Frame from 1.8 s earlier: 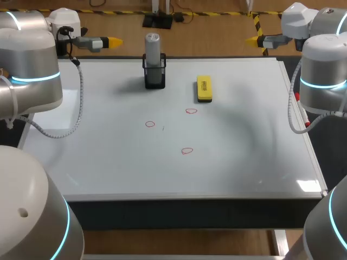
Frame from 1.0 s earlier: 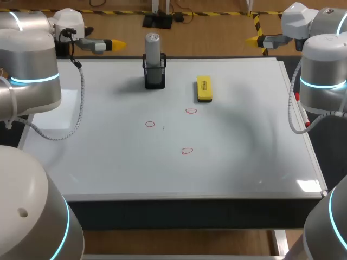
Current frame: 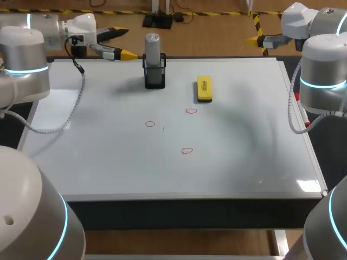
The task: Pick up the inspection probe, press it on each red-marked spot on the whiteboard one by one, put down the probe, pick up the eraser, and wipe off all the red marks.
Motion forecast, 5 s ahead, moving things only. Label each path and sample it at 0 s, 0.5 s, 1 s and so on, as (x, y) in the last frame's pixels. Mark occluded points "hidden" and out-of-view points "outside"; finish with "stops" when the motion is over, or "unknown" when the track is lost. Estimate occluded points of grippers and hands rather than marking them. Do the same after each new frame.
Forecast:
gray cylindrical inspection probe: (153, 58) (153, 58) (153, 58) (153, 58) (153, 58) (153, 59) (154, 58) (154, 54) (153, 46) (152, 38) (150, 30)
robot's left gripper: (132, 42) (140, 45) (150, 45) (158, 44) (160, 46) (157, 47) (158, 45) (158, 38) (157, 30) (156, 22) (154, 13)

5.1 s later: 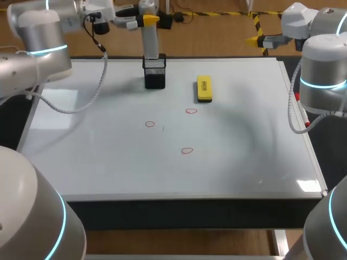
gray cylindrical inspection probe: (149, 29) (135, 32) (118, 43) (110, 55) (106, 61) (104, 63) stops
robot's left gripper: (153, 12) (138, 15) (120, 28) (111, 40) (106, 48) stops
robot's right gripper: (263, 29) (263, 29) (263, 29) (263, 29) (263, 29) (263, 29) (251, 33) (234, 39) (225, 48) (220, 53) (219, 53)

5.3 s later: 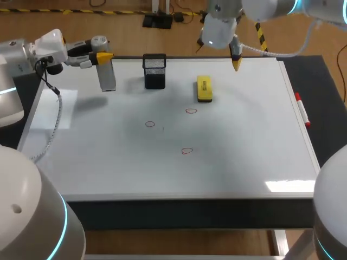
gray cylindrical inspection probe: (104, 63) (104, 63) (104, 63) (104, 63) (104, 63) (104, 63) (104, 63) (104, 63) (104, 63) (106, 65) (116, 73)
yellow whiteboard eraser: (204, 89) (204, 89) (204, 89) (204, 89) (206, 86) (217, 84) (241, 87) (262, 91) (270, 93) stops
robot's left gripper: (106, 47) (106, 47) (106, 47) (106, 47) (106, 47) (106, 47) (106, 47) (106, 47) (106, 47) (106, 47) (122, 56)
robot's right gripper: (217, 61) (210, 78) (207, 86) (204, 88) (204, 86) (217, 82) (241, 85) (266, 90) (272, 94) stops

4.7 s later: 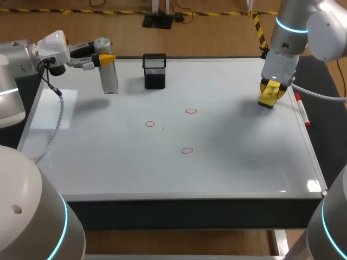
gray cylindrical inspection probe: (107, 66) (122, 78) (137, 90) (143, 98) (145, 99) (145, 100) (145, 100) (145, 101) (129, 95) (110, 87) (93, 81)
robot's left gripper: (109, 49) (130, 61) (142, 75) (147, 83) (148, 84) (149, 85) (149, 86) (149, 86) (140, 77) (116, 69) (90, 66)

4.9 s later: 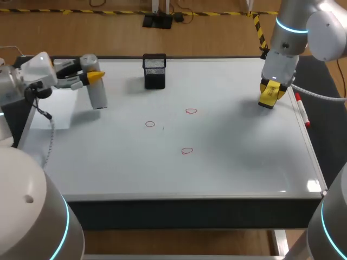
gray cylindrical inspection probe: (94, 81) (88, 82) (82, 84) stops
yellow whiteboard eraser: (271, 94) (269, 93) (267, 93) (245, 96) (210, 104) (177, 111) (149, 118) (138, 122) (140, 122) (147, 120) (155, 119)
robot's left gripper: (95, 66) (82, 67) stops
robot's right gripper: (272, 94) (272, 94) (271, 93) (245, 95) (209, 103) (176, 110) (148, 116) (137, 120) (141, 121) (147, 119) (157, 118)

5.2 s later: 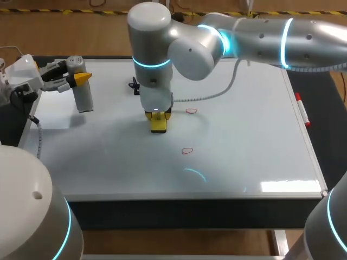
gray cylindrical inspection probe: (80, 84) (80, 84) (80, 84) (80, 84) (80, 84) (80, 84) (94, 87) (125, 89) (152, 89) (173, 87) (184, 84)
yellow whiteboard eraser: (158, 119) (168, 112) (196, 97) (238, 93) (263, 95) stops
robot's left gripper: (82, 67) (82, 67) (82, 67) (82, 67) (82, 67) (82, 67) (96, 70) (127, 72) (157, 75) (179, 72) (193, 68)
robot's right gripper: (159, 117) (168, 111) (196, 96) (238, 91) (264, 94) stops

